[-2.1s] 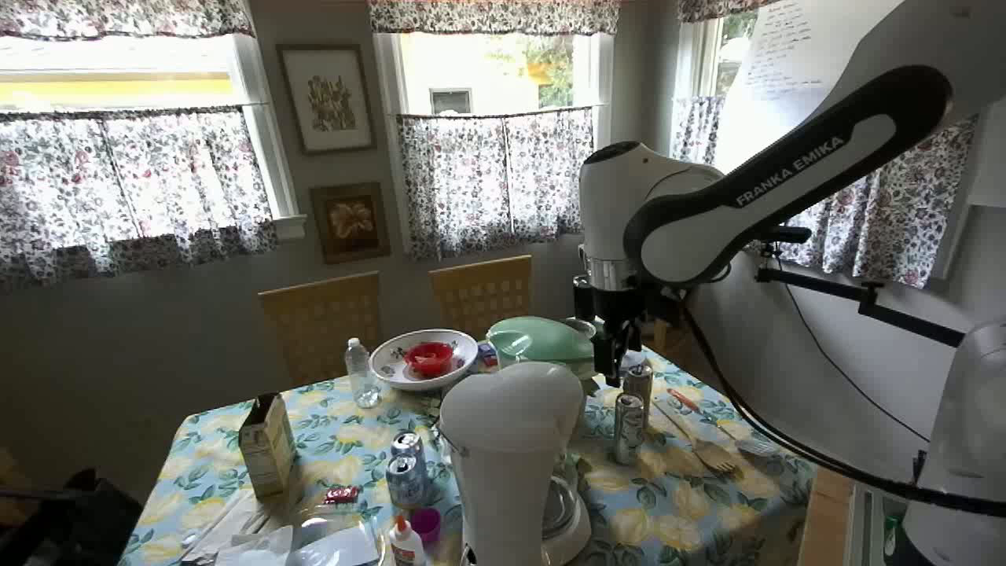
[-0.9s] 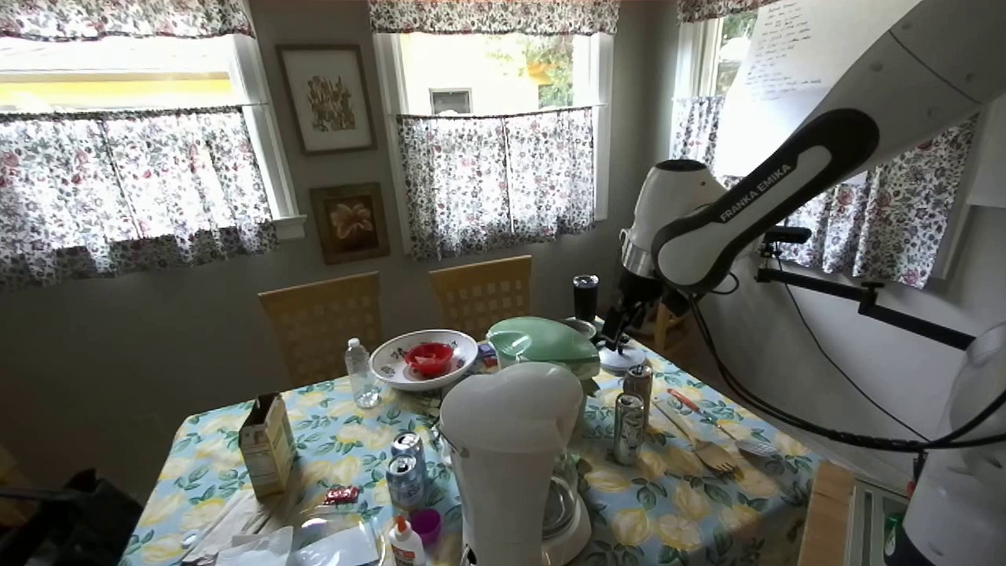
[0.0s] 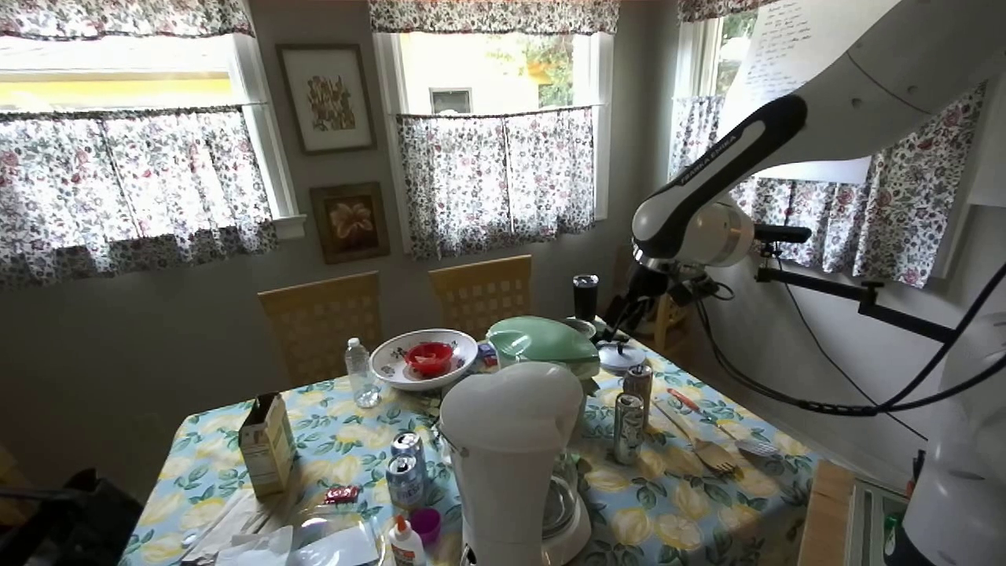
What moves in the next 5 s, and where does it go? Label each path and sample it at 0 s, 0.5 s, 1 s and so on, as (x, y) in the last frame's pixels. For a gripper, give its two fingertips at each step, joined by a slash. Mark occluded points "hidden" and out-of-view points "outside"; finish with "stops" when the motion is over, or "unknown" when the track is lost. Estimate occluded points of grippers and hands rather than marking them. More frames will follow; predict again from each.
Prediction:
gripper: (630, 329)/(608, 339) (633, 337)/(613, 348) (630, 330)/(611, 342) (627, 332)/(609, 344) (622, 322)/(605, 333) (612, 323)/(595, 329) (611, 334)/(593, 338) (601, 341)/(583, 341) (589, 343)/(571, 338) stops

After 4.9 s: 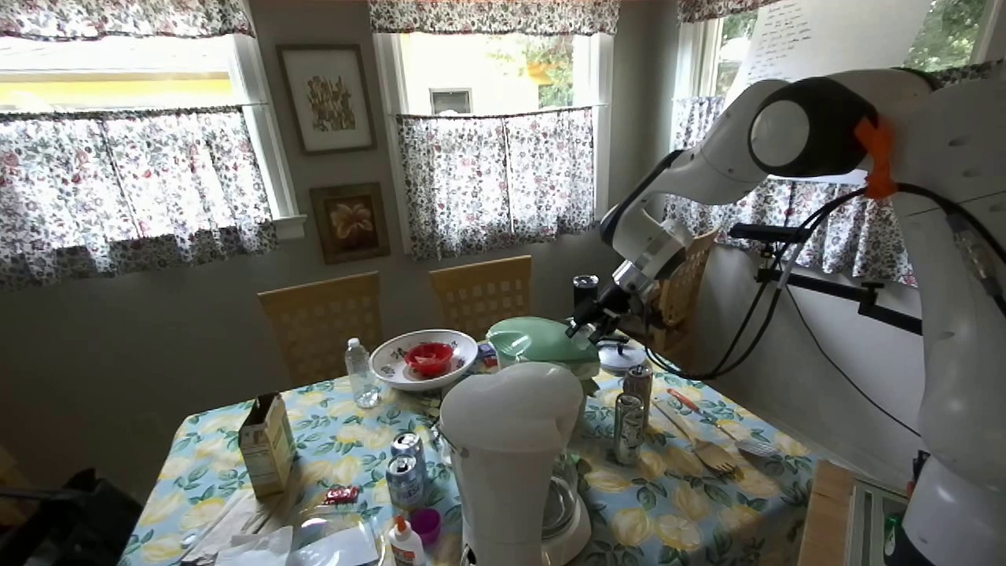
green bin lid: (542, 341) (542, 341) (542, 341) (541, 341) (540, 341) (537, 341) (535, 343) (528, 344) stops
gripper: (590, 345)/(571, 337) (589, 348)/(569, 339) (588, 347)/(568, 337) (584, 344)/(565, 332) (585, 346)/(566, 335) (583, 349)/(565, 336) (581, 348)/(563, 336) (571, 343)/(562, 337) (567, 342)/(557, 335) (567, 346)/(550, 333) (566, 351)/(548, 338)

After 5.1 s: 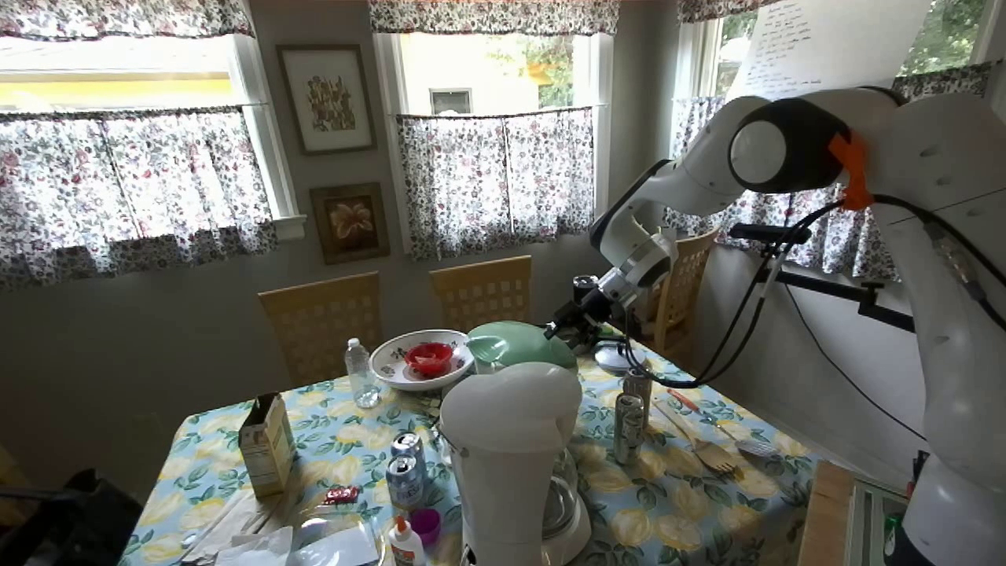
gripper: (567, 352)/(549, 339) (567, 353)/(549, 340) (563, 351)/(546, 337) (561, 347)/(544, 333) (555, 334)/(539, 321) (557, 322)/(541, 311) (554, 309)/(538, 300) (573, 318)/(553, 313) (588, 343)/(568, 337) (576, 346)/(559, 339) (566, 342)/(550, 334)

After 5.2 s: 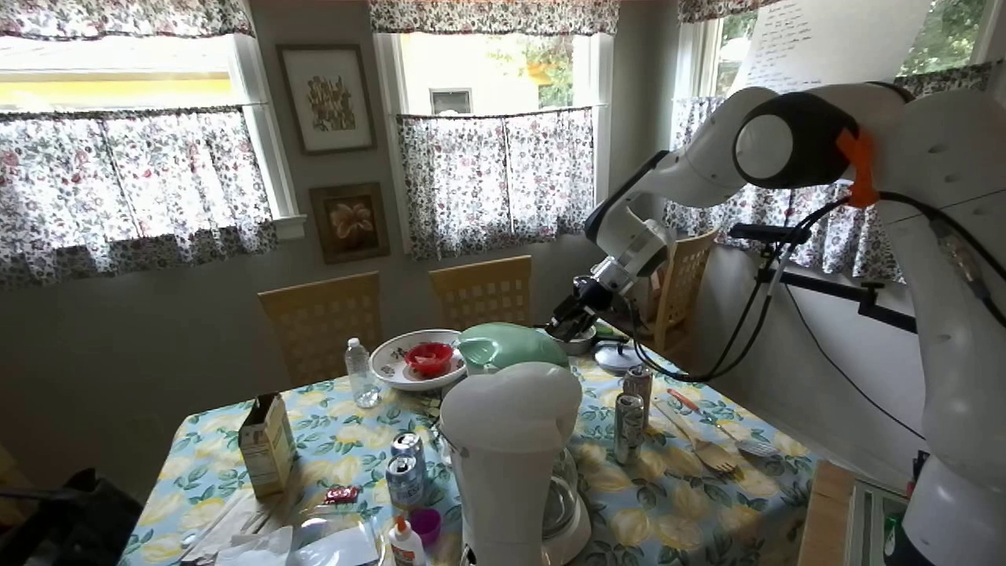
green bin lid: (512, 347) (512, 347) (512, 347) (512, 347) (512, 347) (512, 347) (510, 346) (509, 343) (507, 338) (505, 334) (502, 329)
gripper: (566, 342)/(550, 335) (566, 352)/(549, 341) (558, 348)/(541, 334) (559, 352)/(542, 337) (555, 350)/(539, 334) (554, 354)/(538, 338) (552, 352)/(536, 335) (549, 345)/(534, 328) (546, 337)/(531, 320) (541, 327)/(527, 309) (533, 319)/(520, 301)

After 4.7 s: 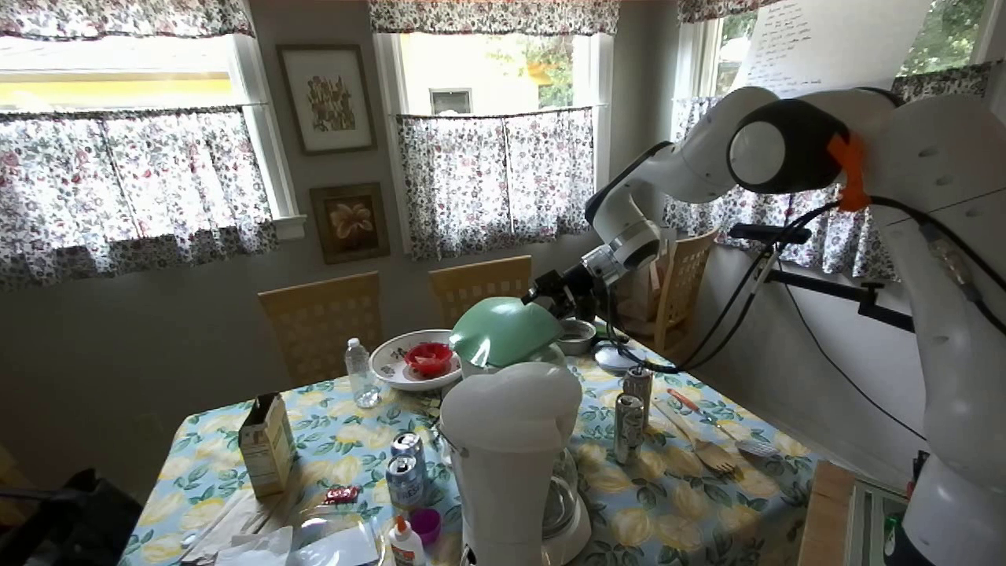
green bin lid: (505, 332) (501, 326) (496, 322) (493, 319) (489, 316) (484, 316) stops
gripper: (539, 323)/(525, 306) (527, 315)/(514, 296) (517, 302)/(504, 283) (509, 293)/(494, 274) (499, 293)/(482, 275) (490, 291)/(472, 273) (485, 289)/(468, 270) (483, 286)/(466, 268) (482, 283)/(465, 264) stops

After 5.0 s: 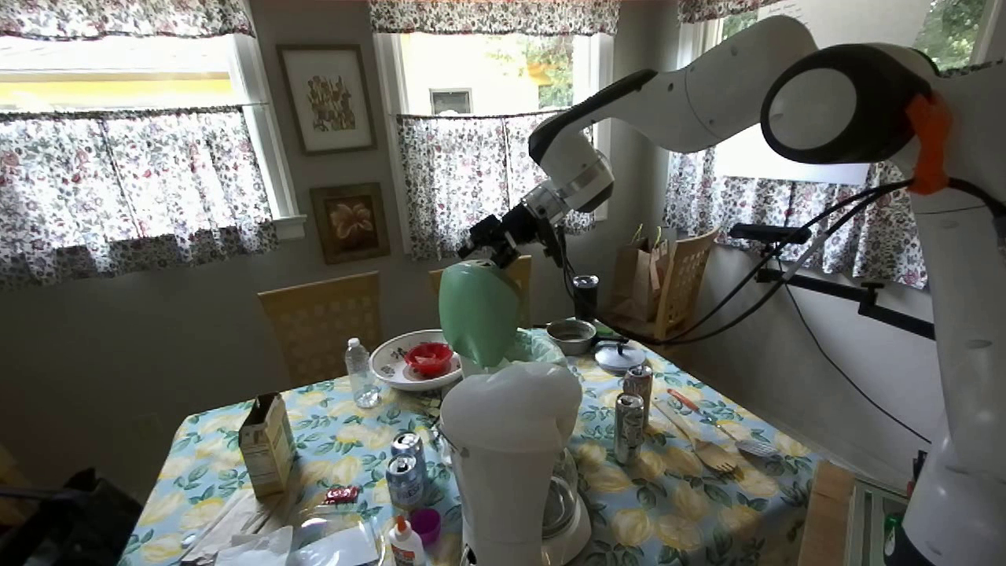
gripper: (479, 277)/(462, 259) (477, 276)/(460, 258) (491, 269)/(472, 253) (502, 267)/(481, 256) (546, 281)/(524, 278) (584, 294)/(558, 291) (619, 316)/(591, 315) (654, 339)/(624, 338) (665, 357)/(635, 357) (663, 365)/(634, 367) (659, 369)/(631, 373)

